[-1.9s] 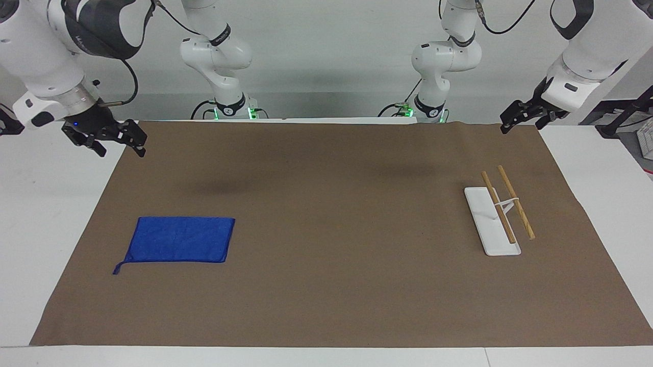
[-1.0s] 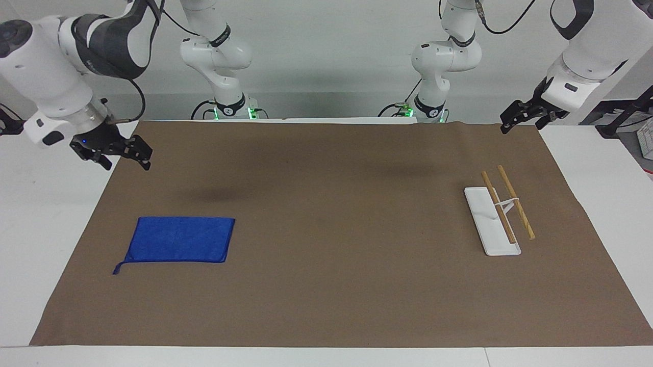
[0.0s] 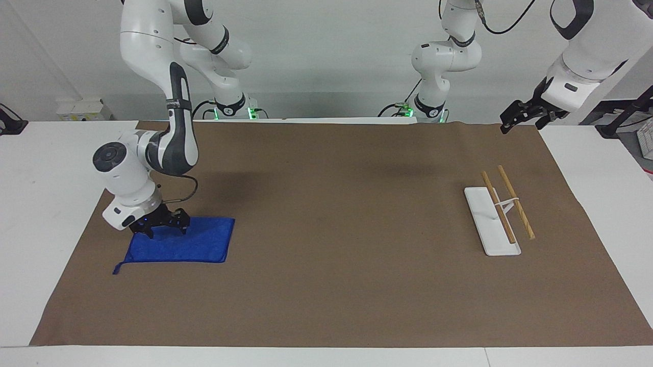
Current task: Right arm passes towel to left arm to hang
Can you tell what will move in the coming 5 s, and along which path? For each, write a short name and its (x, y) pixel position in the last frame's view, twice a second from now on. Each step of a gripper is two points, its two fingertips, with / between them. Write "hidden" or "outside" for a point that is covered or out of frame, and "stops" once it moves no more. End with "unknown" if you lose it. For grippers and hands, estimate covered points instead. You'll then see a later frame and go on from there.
blue towel: (181, 240) (181, 240) (179, 239) (183, 239) (220, 227) (319, 202) (385, 185) (408, 176) (420, 171) (422, 167) (422, 165)
robot's left gripper: (505, 130)/(538, 126) (505, 130)/(538, 126) (505, 130)/(538, 126) (505, 130)/(538, 126) (492, 143)/(514, 130) (465, 158)/(468, 138) (447, 182)/(435, 159) (445, 194)/(429, 172) (454, 197)/(435, 174) (451, 197)/(433, 175) (439, 193)/(432, 184)
robot's right gripper: (154, 237)/(184, 233) (158, 237)/(187, 233) (167, 238)/(181, 237) (175, 233)/(177, 233) (216, 210)/(218, 210) (312, 187)/(313, 188) (391, 172)/(392, 173) (413, 161)/(413, 162) (414, 159)/(415, 160) (418, 155)/(418, 156) (419, 153)/(420, 154)

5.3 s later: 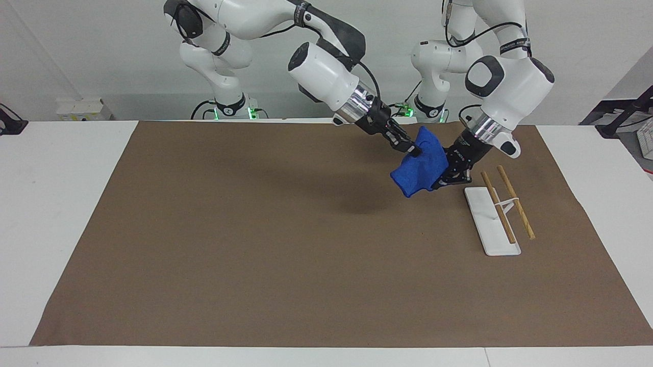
blue towel: (420, 165) (419, 168) (418, 182) (432, 193) (483, 202) (500, 201) (508, 207) (519, 209) (526, 213) (527, 214) (516, 216)
robot's left gripper: (434, 188)/(434, 188) (434, 188)/(434, 188) (435, 188)/(435, 188) (448, 191)/(448, 190) (498, 197)/(498, 196) (517, 199)/(518, 199) (538, 208)/(538, 208) (556, 210)/(557, 209) (568, 216)/(568, 216) (567, 216)/(567, 216) (561, 206)/(562, 206)
robot's right gripper: (419, 153)/(420, 154) (419, 153)/(420, 155) (406, 156)/(413, 167) (351, 185)/(373, 188) (248, 205)/(276, 199) (161, 180)/(195, 180) (130, 156)/(166, 158) stops

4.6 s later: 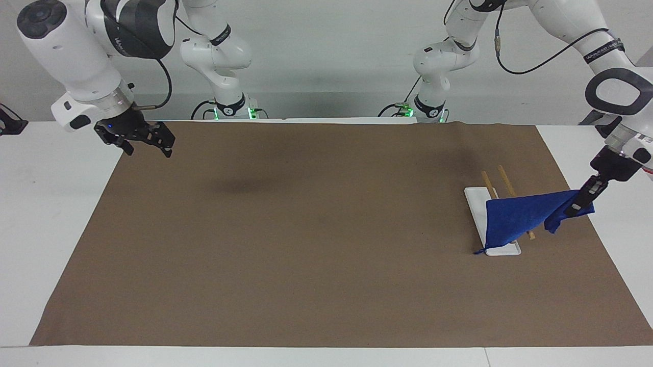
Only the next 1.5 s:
blue towel: (527, 214) (512, 216) (504, 218) (503, 219)
robot's left gripper: (571, 213)/(571, 213) (558, 204)/(560, 202) (562, 196)/(576, 187) (553, 162)/(577, 155)

